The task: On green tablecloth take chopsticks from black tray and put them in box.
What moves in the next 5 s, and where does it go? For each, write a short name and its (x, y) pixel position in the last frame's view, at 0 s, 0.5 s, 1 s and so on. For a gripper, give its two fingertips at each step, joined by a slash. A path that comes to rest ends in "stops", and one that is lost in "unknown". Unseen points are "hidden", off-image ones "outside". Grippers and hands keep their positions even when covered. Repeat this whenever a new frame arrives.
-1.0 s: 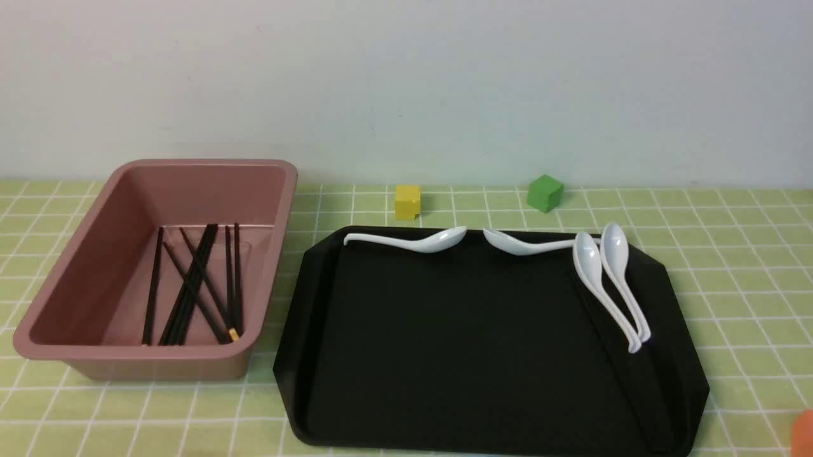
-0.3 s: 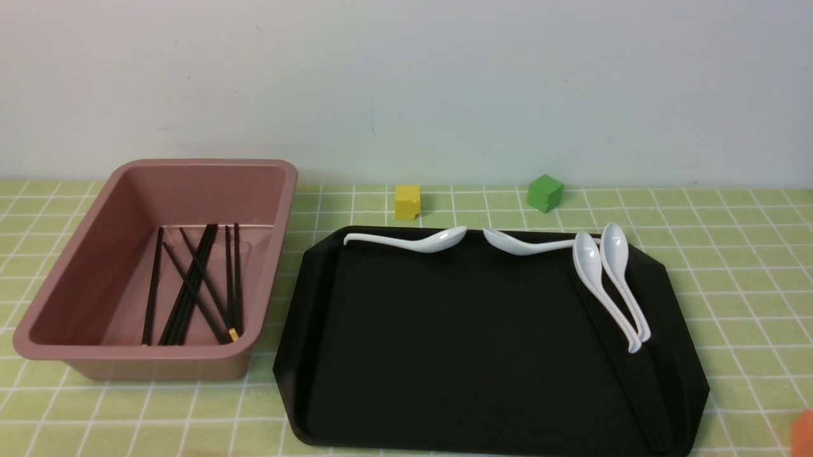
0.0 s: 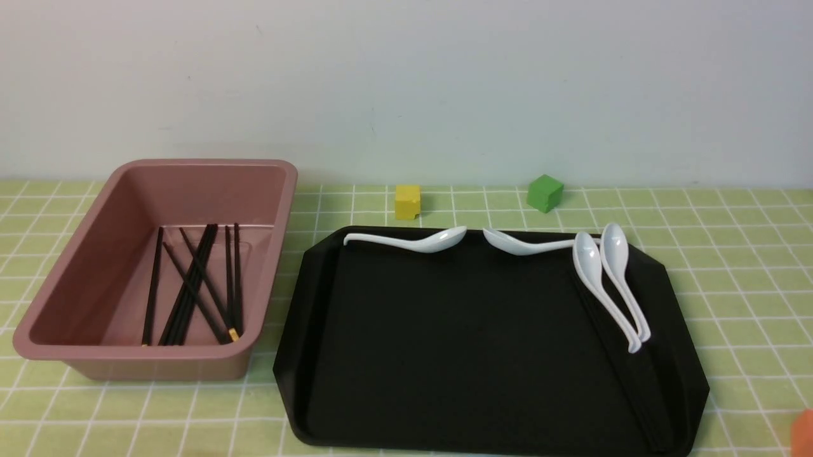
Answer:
black chopsticks: (620, 364) (620, 364) (620, 364) (620, 364) (620, 364) (620, 364) (620, 364) (620, 364) (595, 352) (570, 340) (395, 315)
robot's right gripper: outside outside outside outside outside (780, 441)/(782, 441) (655, 396)/(657, 396) (631, 377)/(644, 376) (618, 395)/(642, 393) (581, 373)/(591, 373) (327, 218)/(338, 217)

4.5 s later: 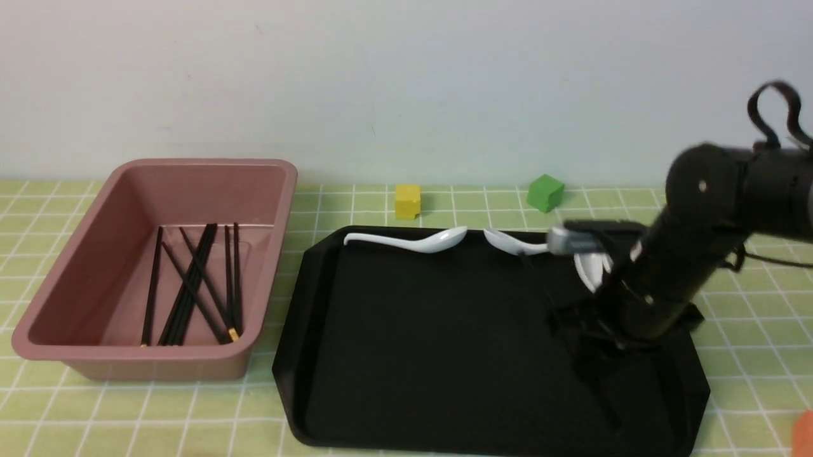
black chopsticks: (570, 340) (395, 315) (219, 289) (188, 286) stops
robot's right gripper: (581, 373)/(591, 373) (327, 218)/(338, 217) (184, 256)/(215, 250) (319, 192)/(320, 190) (631, 28)/(631, 28) (684, 377)/(685, 376) (647, 368)/(648, 367) (646, 370)/(649, 368) (716, 396)/(720, 392) outside outside

